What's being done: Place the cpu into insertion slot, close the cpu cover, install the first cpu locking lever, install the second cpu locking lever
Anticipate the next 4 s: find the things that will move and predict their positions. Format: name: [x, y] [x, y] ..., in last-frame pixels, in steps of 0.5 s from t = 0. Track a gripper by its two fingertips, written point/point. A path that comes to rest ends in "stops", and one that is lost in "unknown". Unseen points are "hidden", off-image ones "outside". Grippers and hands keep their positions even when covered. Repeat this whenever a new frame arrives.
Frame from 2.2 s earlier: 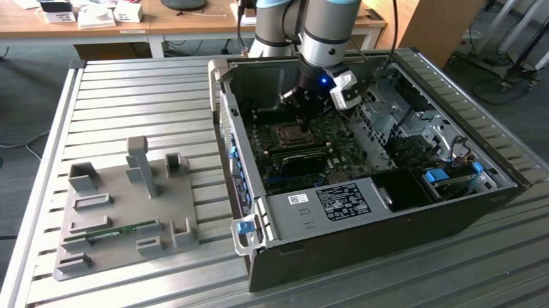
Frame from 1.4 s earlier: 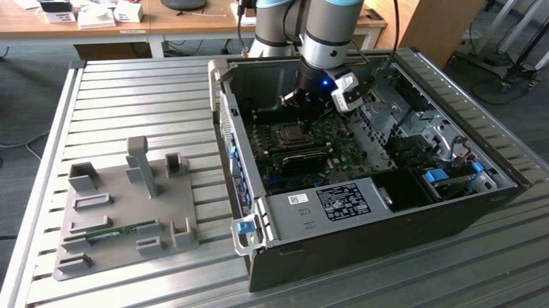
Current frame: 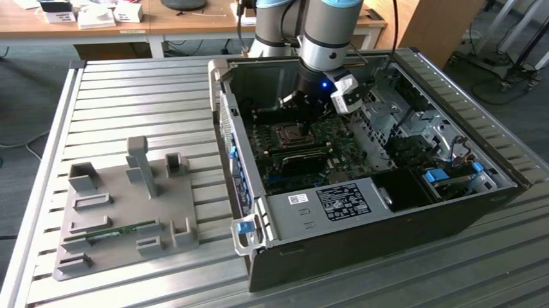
gripper: [303, 134]/[303, 134] [303, 134]/[303, 134] [303, 134]/[302, 134] [300, 135]/[300, 135] [298, 135]/[298, 135] [295, 136]/[295, 136] [293, 138]/[293, 139] [291, 141]/[291, 141] [290, 143]/[290, 143]

